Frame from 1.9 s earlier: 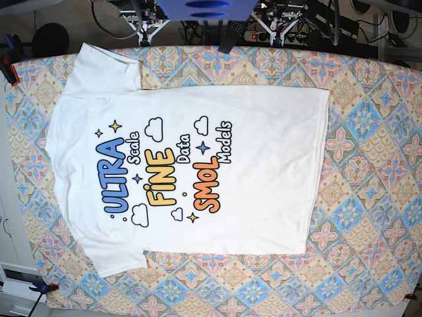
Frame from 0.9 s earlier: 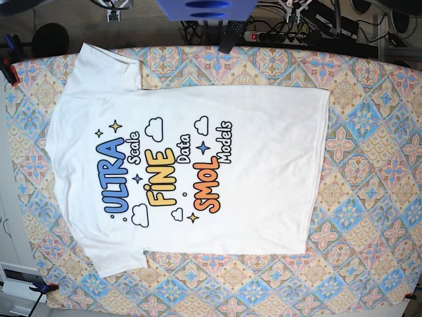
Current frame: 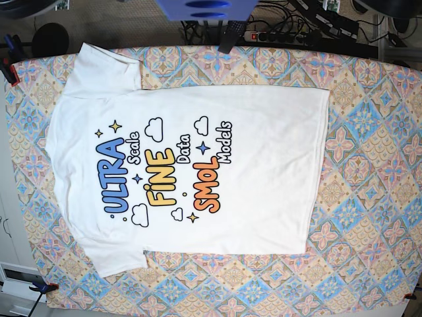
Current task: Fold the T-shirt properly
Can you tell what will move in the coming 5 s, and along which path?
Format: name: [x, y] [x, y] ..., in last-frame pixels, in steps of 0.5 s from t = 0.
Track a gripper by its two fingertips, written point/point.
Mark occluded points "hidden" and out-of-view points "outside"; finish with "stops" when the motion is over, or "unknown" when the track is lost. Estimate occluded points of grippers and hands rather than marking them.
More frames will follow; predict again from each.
robot's left gripper: outside [319, 31]/[318, 31] [319, 71]/[311, 71] [317, 81]/[310, 86] [317, 87]/[311, 93] [304, 96]/[303, 97] [302, 91]/[301, 92] [304, 91]/[304, 92] [304, 91]/[304, 92] [304, 91]/[304, 92] [305, 85]/[304, 85]
robot's right gripper: outside [61, 12]/[61, 12] [65, 33]/[64, 33] [64, 40]/[64, 40] [64, 43]/[64, 43] [68, 44]/[66, 44] [75, 59]/[61, 57] [88, 72]/[75, 67] [90, 67]/[78, 60] [99, 65]/[86, 60] [77, 56]/[77, 56]

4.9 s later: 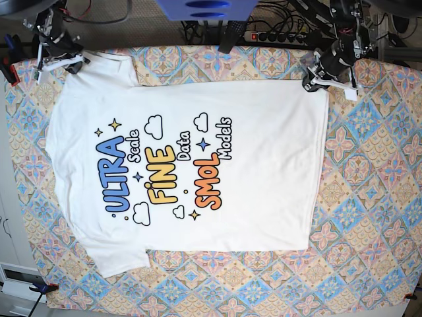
white printed T-shirt: [183, 164] [181, 138] [179, 132] [178, 157] stops
robot's left gripper: [304, 87]/[304, 88] [312, 60]/[311, 60] [313, 70]/[312, 70] [317, 128]/[316, 128] [304, 151]/[303, 152] [322, 134]/[311, 142] [316, 102]/[306, 110] [307, 121]/[305, 123] [307, 115]/[307, 116] [308, 113]/[307, 113] [308, 110]/[307, 111]
robot's right gripper: [84, 64]/[83, 63] [72, 28]/[71, 28] [67, 45]/[66, 45] [62, 110]/[61, 110] [66, 121]/[65, 120] [73, 115]/[61, 110] [75, 94]/[63, 89] [76, 90]/[65, 85] [74, 92]/[59, 81] [75, 103]/[62, 91] [74, 102]/[67, 93]

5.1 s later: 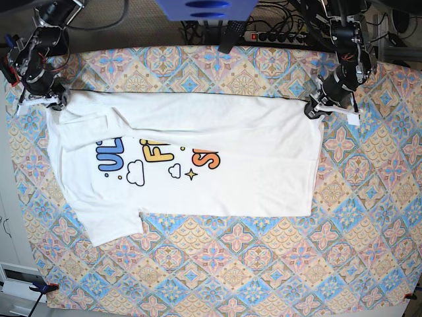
white printed T-shirt: [179, 158] [181, 136] [183, 121] [189, 114] stops
robot's left gripper: [308, 109]/[307, 110] [316, 87]/[315, 88] [319, 76]/[318, 77] [322, 64]/[321, 66] [357, 75]/[347, 85] [364, 120]/[354, 130] [338, 154]/[326, 164] [332, 150]/[320, 159] [327, 149]/[315, 158] [306, 152]/[305, 152] [307, 156]/[306, 156]
robot's right gripper: [73, 96]/[71, 92] [71, 64]/[70, 63] [74, 60]/[68, 55] [70, 60]/[60, 54] [49, 68]/[38, 60] [33, 77]/[21, 70] [63, 112]/[49, 106] [59, 119]/[44, 114] [65, 133]/[50, 128] [66, 136]/[51, 131] [83, 152]/[68, 151]

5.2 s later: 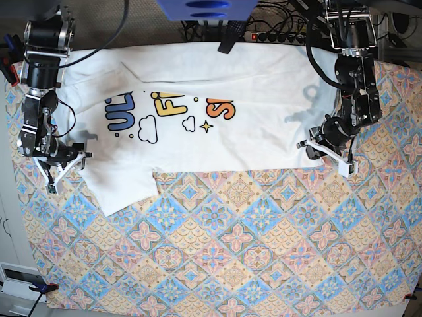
white printed T-shirt: [191, 112] [191, 112] [188, 113] [186, 107] [184, 96] [183, 88] [183, 85] [182, 84] [183, 83] [185, 83] [187, 83]
robot's left gripper: [308, 153]/[307, 154] [316, 151]/[315, 151] [315, 150]/[314, 150] [324, 135]/[323, 136] [326, 117]/[325, 117] [317, 98]/[316, 98] [314, 86]/[313, 86] [319, 90]/[305, 90] [322, 91]/[306, 92] [322, 91]/[306, 92] [329, 92]/[311, 94]
robot's right gripper: [84, 156]/[69, 156] [88, 155]/[74, 154] [81, 154]/[80, 154] [71, 153]/[70, 153] [58, 135]/[56, 135] [55, 115]/[54, 116] [56, 105]/[55, 106] [58, 97]/[50, 99] [35, 116]/[24, 118] [34, 117]/[22, 119] [81, 141]/[70, 146]

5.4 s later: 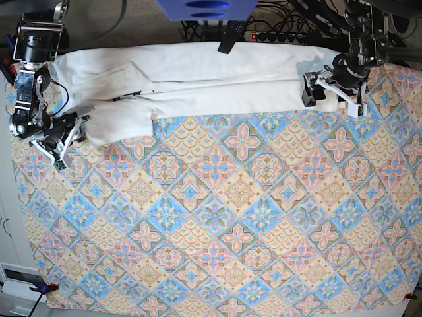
robot's left gripper: [335, 93]/[307, 97] [334, 98]/[307, 105] [333, 98]/[307, 105] [324, 97]/[318, 99] [324, 97]/[318, 99] [323, 97]/[317, 99] [323, 97]/[317, 99] [324, 97]/[318, 99] [328, 98]/[322, 100] [351, 97]/[337, 101] [361, 86]/[346, 88]
robot's right gripper: [82, 130]/[71, 134] [94, 131]/[80, 136] [99, 131]/[82, 134] [103, 129]/[89, 133] [100, 132]/[100, 133] [88, 117]/[87, 117] [88, 89]/[87, 89] [87, 80]/[82, 83] [72, 82]/[60, 88] [67, 82]/[55, 89] [95, 87]/[83, 94]

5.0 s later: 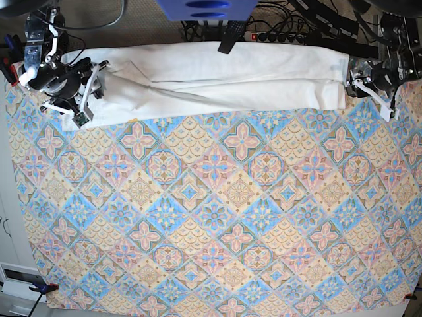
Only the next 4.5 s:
white printed T-shirt: [196, 81] [196, 81] [196, 81] [196, 81] [196, 81] [198, 82] [208, 85] [217, 88] [215, 89] [201, 87]
robot's left gripper: [361, 86]/[346, 88] [352, 80]/[335, 81] [358, 79]/[331, 75] [353, 87]/[326, 84] [347, 83]/[320, 81] [322, 80]/[316, 80] [364, 108]/[361, 109] [367, 117]/[365, 118] [310, 109]/[307, 109] [274, 104]/[271, 104]
robot's right gripper: [95, 87]/[83, 94] [94, 86]/[82, 93] [94, 86]/[82, 93] [96, 85]/[84, 93] [96, 86]/[84, 93] [96, 85]/[84, 93] [96, 85]/[84, 93] [96, 85]/[84, 93] [93, 86]/[80, 94] [84, 89]/[72, 95]

